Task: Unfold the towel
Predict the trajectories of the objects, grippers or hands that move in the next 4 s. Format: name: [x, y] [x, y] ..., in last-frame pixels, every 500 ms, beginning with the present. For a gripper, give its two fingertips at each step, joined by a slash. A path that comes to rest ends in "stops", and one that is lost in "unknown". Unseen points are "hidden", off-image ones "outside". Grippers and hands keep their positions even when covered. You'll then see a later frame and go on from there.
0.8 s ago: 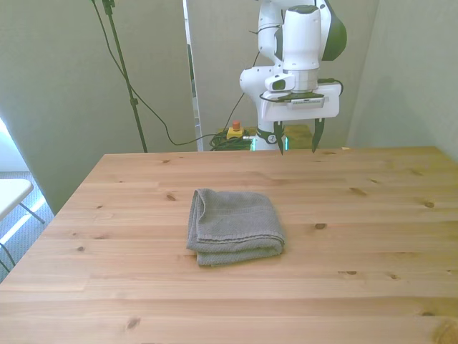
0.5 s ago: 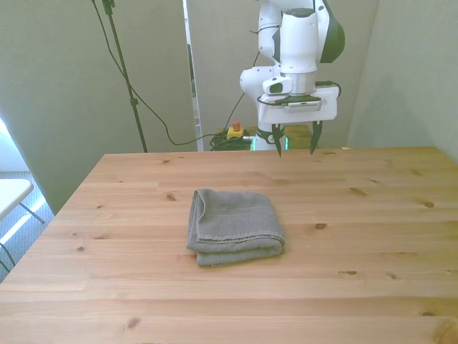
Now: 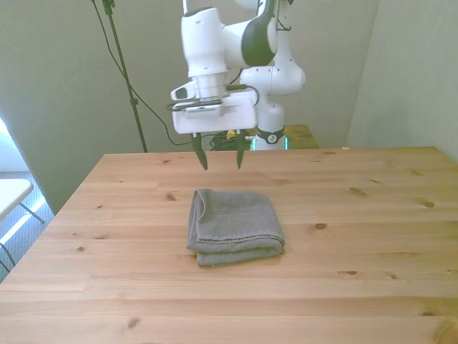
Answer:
gray towel: [235, 227] [235, 227] [235, 227] [235, 227] [243, 223] [252, 218] [272, 216] [296, 221] [295, 223]
gripper: [208, 166]/[238, 165] [189, 204]/[219, 200] [196, 207]/[225, 202] [202, 207]/[221, 204] [215, 201]/[220, 200] [262, 172]/[262, 172] [318, 171]/[318, 171] [341, 186]/[341, 186] [346, 188]/[351, 179]

